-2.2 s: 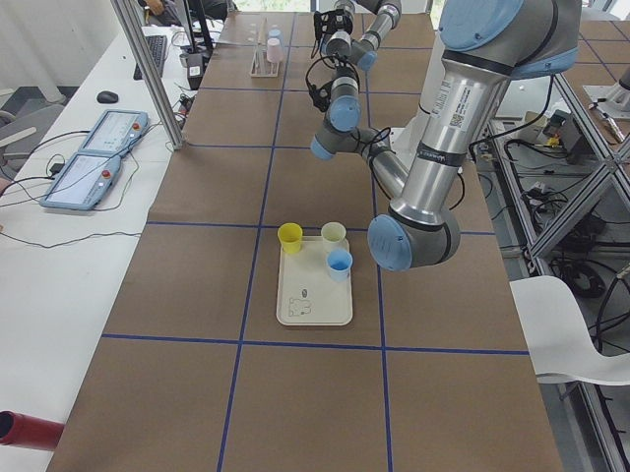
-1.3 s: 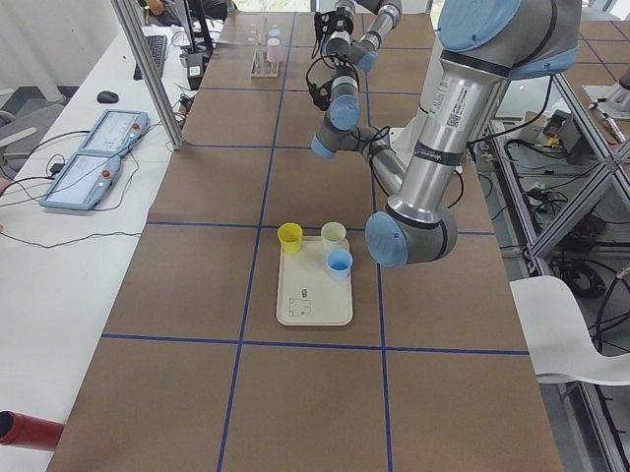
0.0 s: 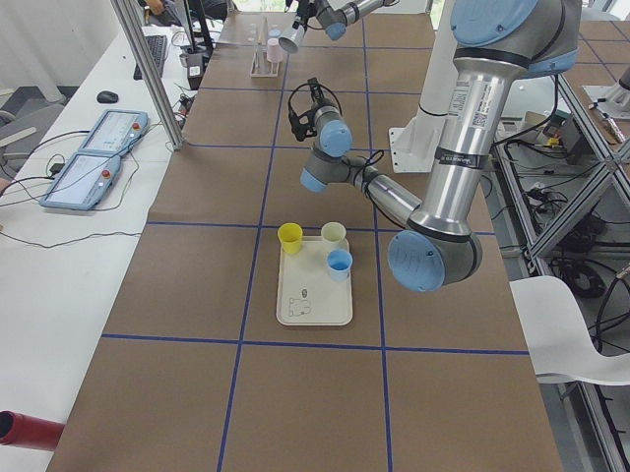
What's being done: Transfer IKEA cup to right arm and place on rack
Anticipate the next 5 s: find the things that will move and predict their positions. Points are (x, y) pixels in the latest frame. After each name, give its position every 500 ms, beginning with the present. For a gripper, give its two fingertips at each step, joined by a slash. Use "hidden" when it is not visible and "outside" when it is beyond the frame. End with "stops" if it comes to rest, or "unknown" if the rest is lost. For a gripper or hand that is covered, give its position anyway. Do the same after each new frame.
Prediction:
grey cup: (291, 39) (286, 24) (281, 9) (279, 9) (277, 13) (276, 17) (275, 21) (273, 25) (273, 28) stops
robot's left gripper: (320, 111)/(312, 85) (296, 134)/(289, 107) (272, 158)/(268, 130) (262, 172)/(261, 144) (262, 173)/(261, 145) (262, 172)/(261, 144) (262, 171)/(261, 143) (262, 171)/(261, 143) (263, 170)/(261, 142) (263, 170)/(261, 142) (253, 179)/(252, 150)
robot's right gripper: (294, 29)/(294, 41) (282, 14)/(282, 18) (285, 7)/(283, 5) (287, 5)/(286, 1) (282, 13)/(281, 8) (281, 18)/(280, 13) (279, 22)/(279, 17) (276, 27)/(276, 22) stops

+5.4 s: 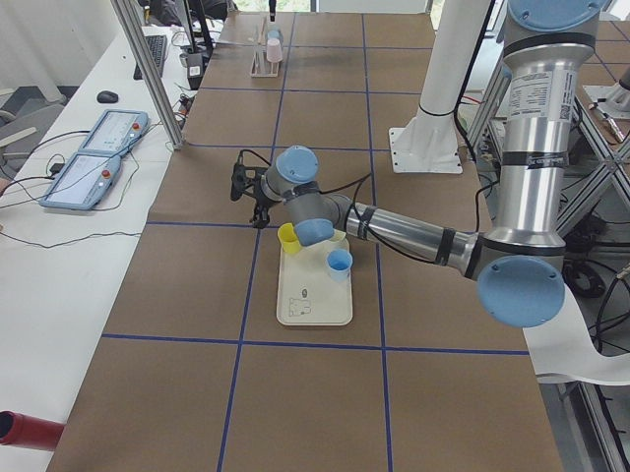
blue cup: (339, 265) (339, 265) (339, 265) (339, 265) (339, 265) hidden hidden hidden hidden (325, 45) (329, 39)
robot's left gripper: (254, 224)/(257, 194) (291, 278)/(295, 248) (325, 289)/(326, 260) (336, 282)/(336, 259) (339, 271)/(339, 270) (323, 267)/(323, 266) (307, 210)/(307, 209) (296, 127)/(296, 126) (314, 82)/(313, 81) (331, 56)/(330, 55) (339, 48)/(339, 47)
robot's right gripper: (275, 23)/(276, 18) (285, 17)/(288, 13) (292, 24)/(293, 22) (295, 28)/(295, 26) (296, 31)/(296, 28) (295, 38)/(295, 36) (288, 53)/(290, 52) (290, 53)/(293, 59) (308, 33)/(310, 52) (326, 27)/(327, 52) (326, 16)/(328, 44)

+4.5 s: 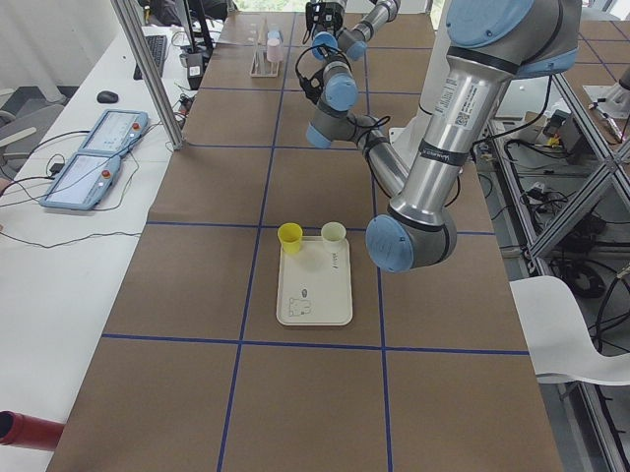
blue cup: (325, 45) (329, 39) (333, 33) (333, 35) (330, 37) (303, 44) (276, 50) (253, 37) (243, 28) stops
robot's left gripper: (329, 57)/(329, 57) (339, 48)/(338, 47) (340, 45)/(340, 44) (340, 44)/(339, 44) (342, 47)/(337, 40) (321, 78)/(306, 56) (295, 116)/(283, 91) (265, 143)/(257, 115) (242, 164)/(239, 136) (239, 169)/(238, 142) (239, 170)/(238, 143)
robot's right gripper: (325, 28)/(326, 53) (326, 16)/(328, 45) (328, 15)/(330, 45) (329, 17)/(332, 44) (329, 23)/(331, 44) (315, 32)/(315, 51) (278, 48)/(277, 56) (255, 37)/(255, 36) (242, 22)/(242, 16) (240, 19)/(241, 16) (242, 25)/(244, 21)

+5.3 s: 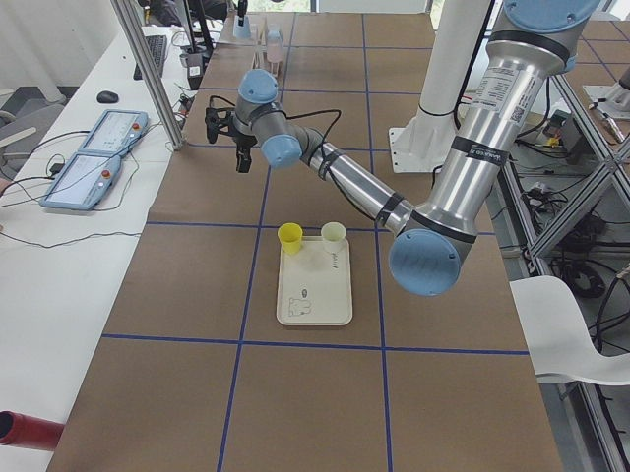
blue cup: (241, 29) (245, 32) (248, 36) (250, 40) (250, 44) stops
cream cup: (333, 237) (333, 237) (333, 237) (333, 237) (333, 237) (333, 237) (333, 237) (333, 237) (333, 237) (330, 229) (322, 209)
robot's left gripper: (240, 170)/(238, 142) (240, 168)/(239, 140) (241, 166)/(239, 139) (241, 166)/(239, 139) (241, 167)/(240, 139) (251, 182)/(249, 155) (285, 217)/(284, 190) (320, 244)/(317, 218) (331, 252)/(328, 229) (333, 251)/(332, 239) (334, 245)/(333, 242)
robot's right gripper: (243, 27)/(245, 23) (246, 31)/(248, 27) (250, 36)/(252, 32) (252, 39)/(253, 35) (252, 41)/(253, 35) (249, 38)/(251, 32) (250, 32)/(254, 27) (256, 30)/(259, 26) (258, 32)/(260, 28) stops

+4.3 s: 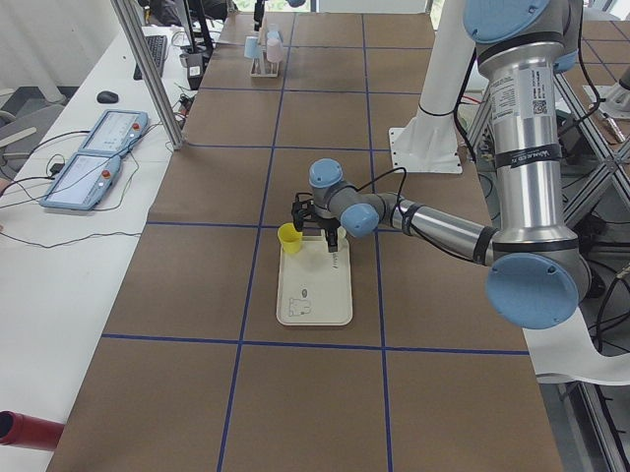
cream cup: (333, 237) (325, 217) (317, 197) (310, 176) hidden hidden hidden hidden (328, 44) (334, 44) (336, 45)
robot's left gripper: (333, 252)/(331, 234) (333, 249)/(333, 243) (332, 227)/(332, 226) (313, 183)/(313, 182) (309, 131)/(309, 130) (316, 100)/(315, 99) (324, 71)/(324, 71) (327, 63)/(327, 62) (335, 56)/(335, 56) (342, 57)/(342, 56) (344, 57)/(344, 56)
robot's right gripper: (258, 33)/(261, 29) (259, 34)/(261, 30) (255, 36)/(258, 32) (252, 47)/(259, 48) (271, 56)/(278, 66) (309, 50)/(315, 70) (337, 42)/(342, 68) (335, 27)/(340, 56) stops

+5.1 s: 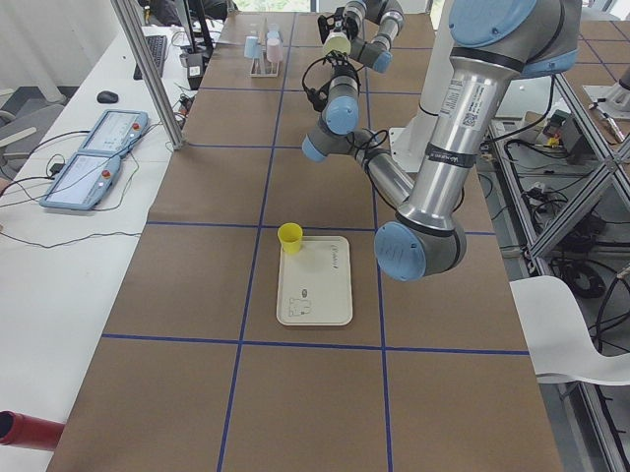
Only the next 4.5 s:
cream cup: (337, 45) (311, 45) (286, 44) (261, 37) (237, 21) (235, 19) (238, 20) (241, 21) (246, 23) (250, 26)
robot's left gripper: (344, 57)/(344, 56) (348, 67)/(334, 49) (322, 100)/(311, 75) (303, 128)/(294, 103) (291, 146)/(283, 121) (285, 153)/(277, 128) stops
robot's right gripper: (334, 32)/(338, 53) (331, 31)/(335, 53) (298, 33)/(302, 51) (259, 33)/(262, 40) (239, 21)/(242, 18) (231, 12)/(231, 6) (239, 17)/(239, 12) (245, 21)/(245, 17) (252, 23)/(252, 19) (254, 24)/(254, 20)

